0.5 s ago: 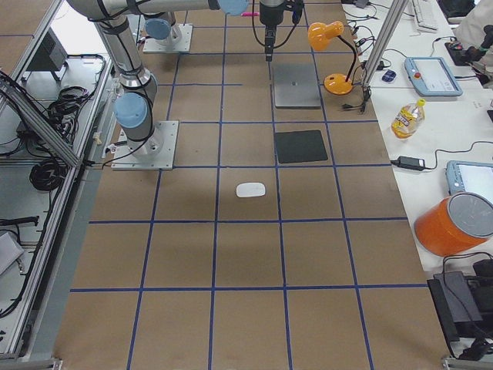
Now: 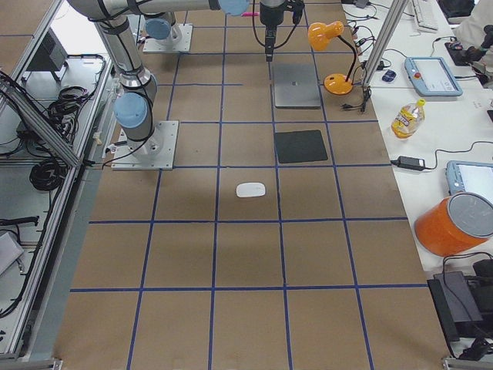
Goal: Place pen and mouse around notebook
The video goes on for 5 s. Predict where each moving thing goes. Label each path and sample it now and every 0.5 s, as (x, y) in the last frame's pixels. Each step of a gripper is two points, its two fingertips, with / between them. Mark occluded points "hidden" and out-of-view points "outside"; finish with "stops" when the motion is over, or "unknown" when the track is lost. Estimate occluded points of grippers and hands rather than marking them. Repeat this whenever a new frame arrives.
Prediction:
white computer mouse: (250, 190) (250, 190) (250, 190) (250, 190) (250, 190) (250, 190) (250, 190) (250, 190) (252, 189) (259, 183) (265, 178)
right gripper: (269, 62)/(269, 56) (271, 79)/(272, 73) (274, 95)/(275, 89) (264, 142)/(266, 135) (260, 166)/(262, 158) (257, 183)/(258, 174) (255, 198)/(255, 187) (253, 199)/(254, 187) (253, 199)/(254, 186) (260, 193)/(260, 181) (267, 187)/(267, 176)

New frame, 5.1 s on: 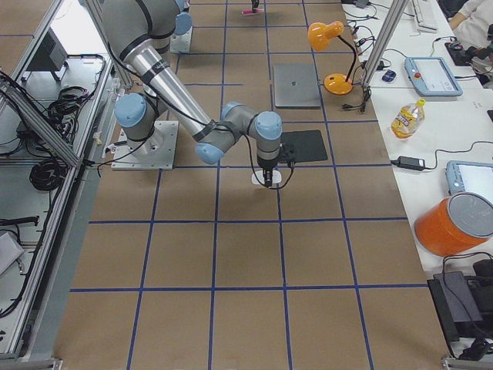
white computer mouse: (267, 177) (279, 165) (291, 153) (300, 144) stops
pink pen: (253, 12) (258, 22) (262, 32) (266, 39) hidden hidden (260, 80) (260, 82) stops
right gripper: (268, 186)/(268, 175) (281, 173)/(281, 162) (294, 160)/(294, 150) (302, 147)/(303, 137) (299, 133)/(301, 124) (296, 119)/(298, 111) (275, 89)/(276, 83) (269, 77)/(270, 71) (267, 69)/(267, 63) (267, 66)/(267, 60) (270, 66)/(270, 60)
left gripper: (255, 13)/(255, 10) (259, 22)/(260, 21) (262, 31)/(265, 32) (264, 42)/(268, 44) (260, 53)/(265, 55) (257, 65)/(262, 66) (257, 76)/(263, 77) (258, 69)/(268, 72) (259, 59)/(274, 64) outside outside

